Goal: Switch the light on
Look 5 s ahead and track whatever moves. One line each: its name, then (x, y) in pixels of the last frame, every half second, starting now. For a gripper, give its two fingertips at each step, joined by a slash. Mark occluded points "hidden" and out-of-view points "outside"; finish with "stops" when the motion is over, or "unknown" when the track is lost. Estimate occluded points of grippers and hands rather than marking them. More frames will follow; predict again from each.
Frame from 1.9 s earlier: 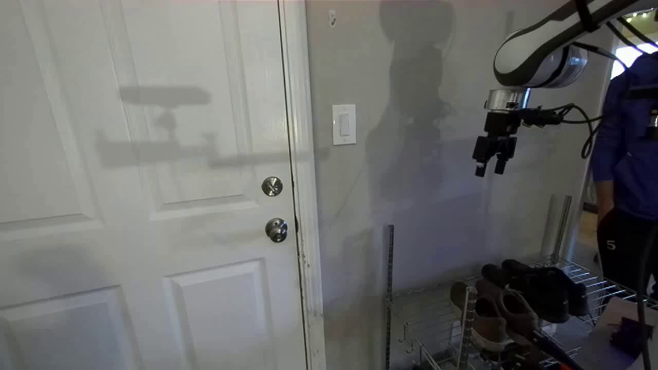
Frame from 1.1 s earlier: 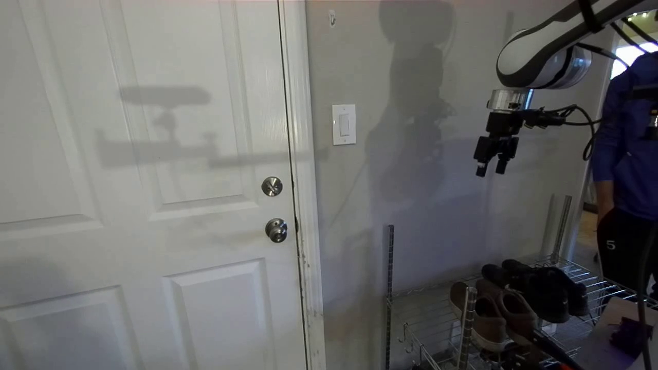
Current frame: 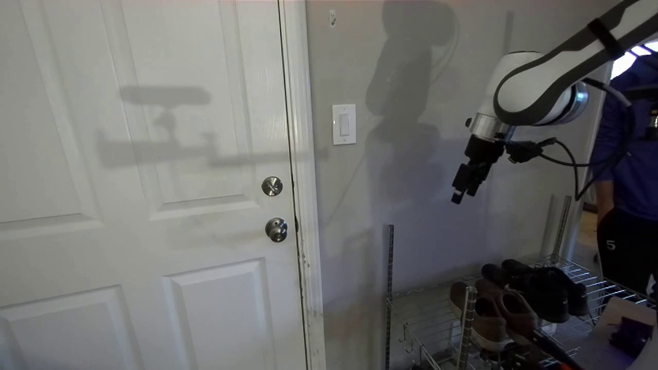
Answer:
gripper: (472, 195)/(457, 202) (432, 193)/(418, 202) (427, 192)/(414, 201) (420, 187)/(405, 195) (393, 168)/(376, 173) (389, 147)/(371, 149) (383, 131)/(365, 133) (378, 120)/(358, 120) stops

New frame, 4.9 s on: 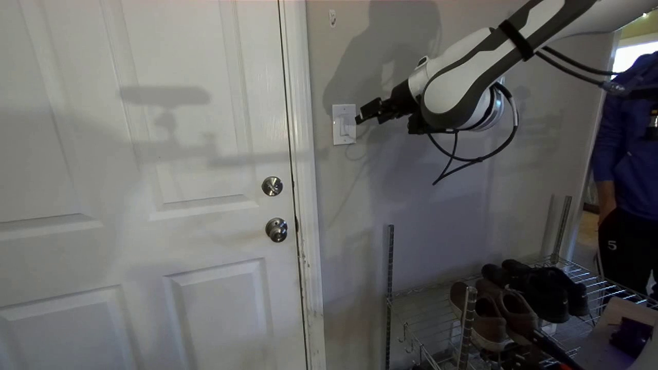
gripper: (378, 122)/(358, 122) (389, 143)/(368, 145) (384, 143)/(361, 145) (370, 151)/(344, 157) (354, 152)/(327, 159) (351, 150)/(325, 157) (360, 143)/(333, 148) (368, 130)/(341, 132) (376, 119)/(348, 120) (377, 112)/(349, 114) (377, 114)/(350, 116)

